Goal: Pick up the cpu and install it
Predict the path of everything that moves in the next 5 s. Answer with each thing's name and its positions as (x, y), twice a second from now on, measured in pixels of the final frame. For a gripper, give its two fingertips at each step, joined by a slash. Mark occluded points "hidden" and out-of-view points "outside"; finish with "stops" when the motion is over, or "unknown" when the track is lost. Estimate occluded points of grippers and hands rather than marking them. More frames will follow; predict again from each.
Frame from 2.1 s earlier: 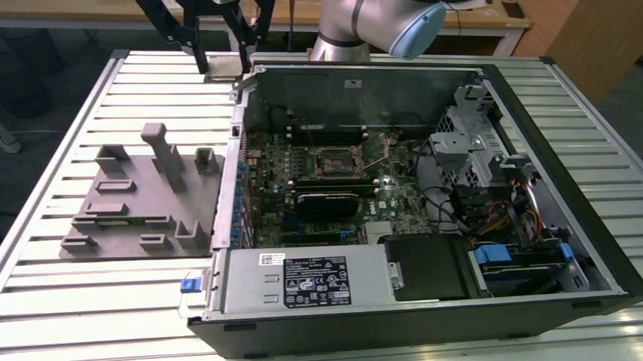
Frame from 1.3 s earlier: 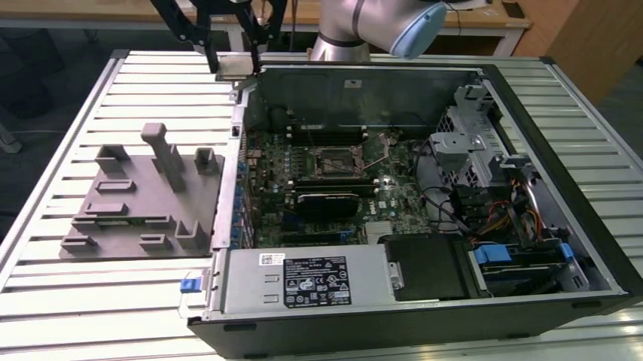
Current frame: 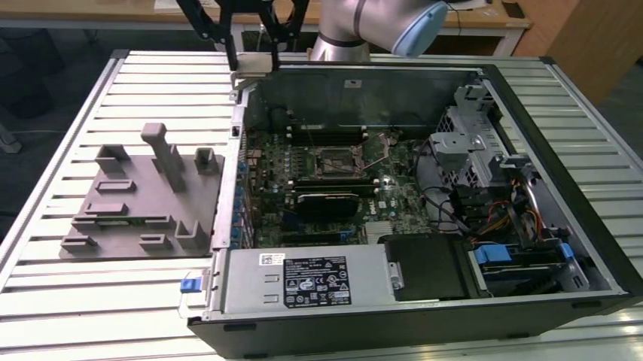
silver square CPU: (254, 63) (263, 63) (271, 62) (279, 60) (286, 60) (292, 59) (299, 58) (306, 57) (313, 57) (320, 56) (325, 55)
gripper: (272, 67)/(236, 67) (280, 66)/(245, 66) (288, 64)/(253, 65) (296, 63)/(261, 64) (302, 62)/(267, 63) (308, 61)/(273, 62) (314, 61)/(280, 61) (321, 60)/(287, 60) (329, 59)/(295, 59) (335, 58)/(301, 58) (341, 56)/(307, 57)

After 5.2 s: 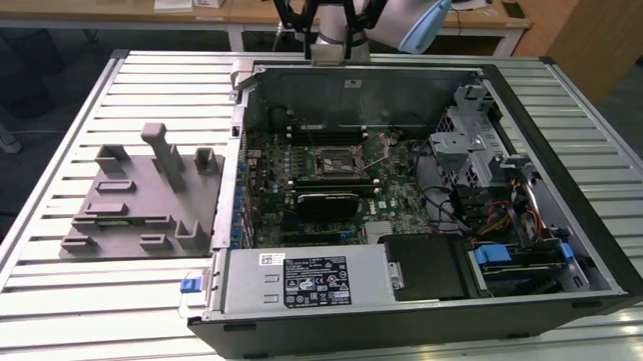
silver square CPU: (328, 55) (332, 56) (337, 57) (340, 61) (340, 67) (340, 72) (340, 78) (340, 83) (340, 88) (339, 93) (339, 97)
gripper: (343, 56)/(310, 56) (349, 55)/(315, 55) (354, 57)/(321, 57) (356, 62)/(324, 62) (357, 67)/(326, 67) (357, 72)/(326, 73) (356, 78)/(325, 78) (355, 83)/(325, 83) (354, 88)/(324, 88) (353, 93)/(324, 93) (353, 98)/(324, 98)

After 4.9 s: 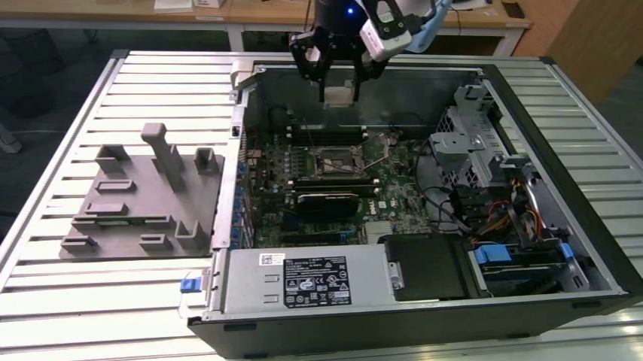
silver square CPU: (339, 96) (339, 101) (340, 106) (341, 110) (342, 115) (344, 120) (345, 124) (345, 129) stops
gripper: (353, 97)/(324, 97) (352, 102)/(324, 102) (353, 106)/(325, 107) (355, 111)/(327, 111) (356, 115)/(328, 115) (357, 119)/(330, 120) (358, 124)/(331, 124) (358, 129)/(332, 129) (358, 134)/(332, 134) stops

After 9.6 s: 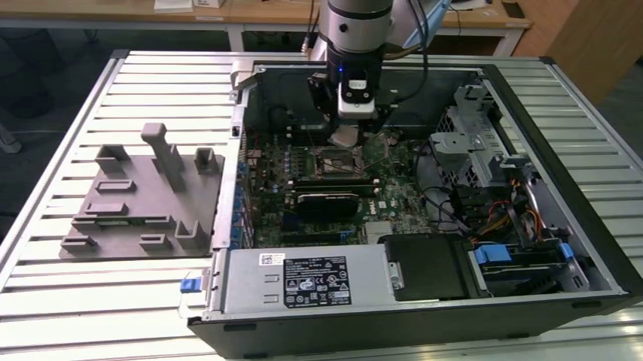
gripper: (359, 142)/(336, 132) (359, 143)/(337, 132) (358, 144)/(338, 132) (358, 146)/(339, 132) (357, 147)/(340, 132) (356, 148)/(341, 132) (355, 149)/(342, 132) (353, 151)/(344, 133) stops

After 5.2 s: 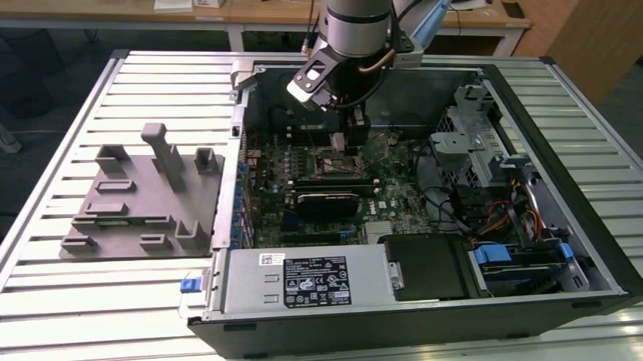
silver square CPU: (343, 141) (343, 143) (343, 144) (343, 145) (343, 147) (343, 149) (343, 151) (342, 153) stops
gripper: (350, 154)/(346, 135) (350, 155)/(345, 136) (349, 156)/(345, 138) (349, 157)/(345, 138) (349, 159)/(345, 140) (349, 161)/(344, 142) (349, 163)/(344, 144) (348, 165)/(344, 147) stops

